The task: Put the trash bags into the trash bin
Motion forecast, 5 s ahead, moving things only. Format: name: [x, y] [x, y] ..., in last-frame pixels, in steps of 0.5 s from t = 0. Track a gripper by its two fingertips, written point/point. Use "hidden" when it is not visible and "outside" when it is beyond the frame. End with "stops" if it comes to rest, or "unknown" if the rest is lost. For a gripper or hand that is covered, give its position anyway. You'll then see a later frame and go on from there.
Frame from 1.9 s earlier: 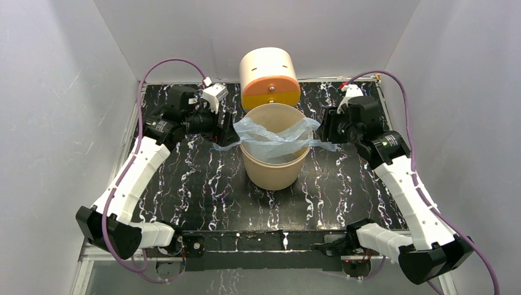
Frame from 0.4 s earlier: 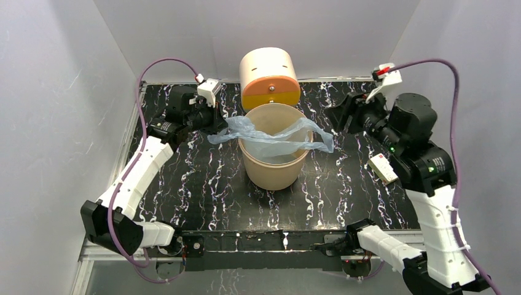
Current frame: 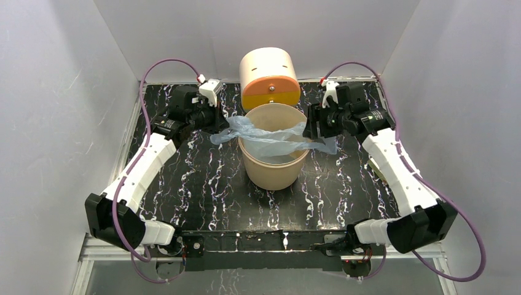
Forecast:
translucent blue trash bag: [273, 139] [274, 138] [273, 134] [273, 136] [274, 137] [269, 138] [265, 139] [265, 139] [265, 139] [264, 136] [264, 134]
robot's left gripper: [228, 124]/[229, 125] [228, 126]/[230, 126] [223, 123]/[224, 123] [221, 120]/[222, 120] [203, 116]/[221, 118] [202, 135]/[221, 134] [208, 139]/[225, 136] stops
robot's right gripper: [304, 133]/[319, 130] [317, 126]/[318, 126] [324, 128]/[325, 128] [325, 122]/[327, 122] [325, 119]/[342, 120] [286, 134]/[293, 128] [256, 149]/[265, 140] [256, 145]/[262, 139] [255, 146]/[262, 139] [251, 144]/[258, 136] [257, 142]/[257, 142]

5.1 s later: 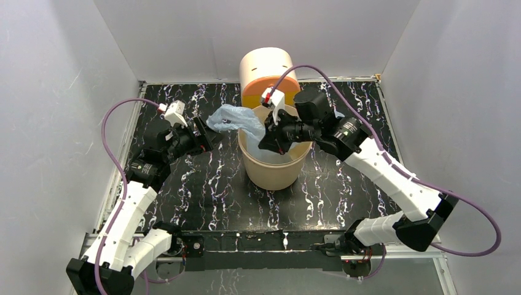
translucent blue trash bag: [264, 133] [265, 139] [266, 144] [267, 147] [266, 149] [266, 152] [266, 155] [265, 158] [268, 157] [270, 157] [273, 152]
beige trash bin: [275, 147] [275, 148] [275, 149] [275, 155] [276, 161] [276, 160] [276, 159] stops
robot's left gripper: [208, 139]/[224, 135] [215, 135]/[228, 132] [224, 139]/[232, 131] [226, 131]/[227, 131] [224, 137]/[225, 137] [226, 142]/[226, 142] [227, 142]/[228, 142] [226, 152]/[227, 151] [226, 154]/[227, 153] [217, 157]/[229, 153] [205, 151]/[222, 150]
robot's right gripper: [258, 146]/[258, 146] [258, 162]/[258, 162] [259, 164]/[259, 164] [263, 167]/[263, 167] [264, 177]/[264, 177] [262, 181]/[265, 176] [264, 178]/[264, 177] [268, 191]/[269, 187] [274, 188]/[279, 174] [287, 136]/[307, 122] [307, 129]/[329, 113]

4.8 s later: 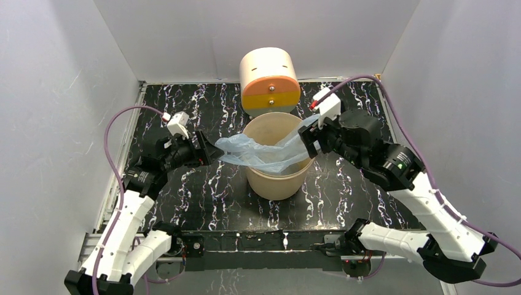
translucent blue trash bag: [270, 152] [277, 152] [277, 150] [276, 150] [277, 147] [278, 139] [276, 135] [276, 137] [278, 142] stops
robot's left gripper: [207, 153]/[223, 151] [208, 136]/[224, 142] [223, 126]/[232, 143] [235, 139]/[242, 158] [235, 132]/[236, 134] [237, 117]/[238, 118] [230, 116]/[235, 118] [217, 99]/[232, 105] [227, 121]/[236, 136] [227, 125]/[234, 143] [234, 122]/[237, 128]
robot's right gripper: [301, 136]/[322, 120] [315, 121]/[335, 104] [314, 124]/[326, 106] [313, 129]/[319, 118] [322, 120]/[322, 120] [330, 113]/[330, 113] [326, 119]/[326, 119] [322, 116]/[322, 116] stops

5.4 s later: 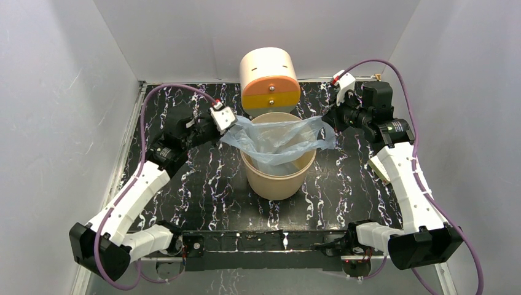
robot's left gripper: [234, 123]/[235, 124] [239, 113]/[240, 114] [235, 111]/[236, 112] [237, 124]/[238, 124] [231, 132]/[232, 132] [210, 122]/[223, 125] [218, 121]/[231, 133] [232, 131]/[240, 143] [235, 138]/[237, 141] [237, 141]/[237, 142] [236, 151]/[236, 152]
robot's right gripper: [322, 117]/[322, 117] [326, 112]/[326, 112] [325, 115]/[325, 115] [322, 120]/[322, 120] [324, 132]/[326, 131] [339, 117]/[353, 114] [310, 126]/[322, 115] [306, 128]/[319, 118] [306, 123]/[320, 115] [307, 130]/[309, 128] [319, 147]/[319, 147]

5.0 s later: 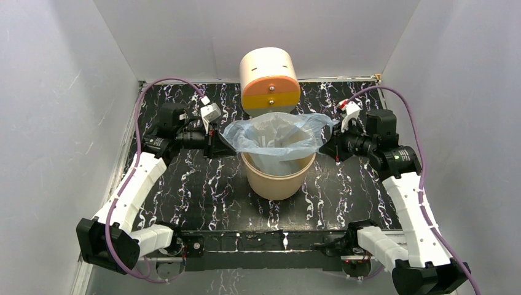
robot's left gripper: [236, 152]/[237, 153] [235, 152]/[236, 153] [235, 151]/[236, 153] [235, 151]/[236, 153] [236, 151]/[236, 152] [236, 150]/[237, 155] [220, 111]/[235, 121] [223, 116]/[236, 116] [233, 137]/[234, 137] [220, 136]/[231, 135] [205, 120]/[221, 125]
robot's right gripper: [320, 148]/[320, 148] [321, 147]/[323, 147] [317, 119]/[329, 115] [307, 115]/[326, 111] [313, 124]/[315, 124] [309, 141]/[310, 141] [309, 138]/[310, 138] [308, 138]/[309, 138] [309, 145]/[311, 146] [320, 136]/[336, 137] [326, 127]/[344, 124]

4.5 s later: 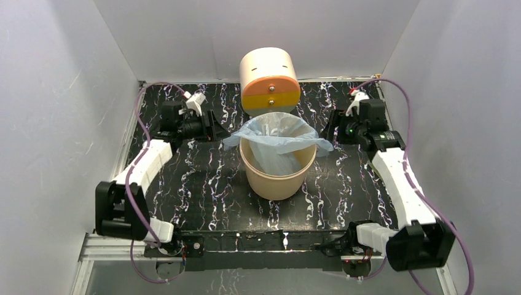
robot's left gripper: [219, 135]/[230, 134] [207, 121]/[222, 126] [224, 132]/[230, 139] [235, 136]/[238, 140] [237, 140]/[238, 140] [235, 151]/[235, 152] [236, 164]/[236, 165] [237, 164]/[237, 164] [239, 171]/[239, 172] [240, 170]/[241, 171] [238, 174]/[238, 176]
robot's right gripper: [322, 134]/[338, 135] [325, 128]/[343, 124] [313, 147]/[322, 142] [318, 146]/[318, 146] [317, 148]/[317, 148] [315, 163]/[315, 163] [314, 171]/[314, 171] [316, 163]/[316, 163] [312, 167]/[312, 167] [312, 162]/[312, 162] [314, 161]/[314, 161]

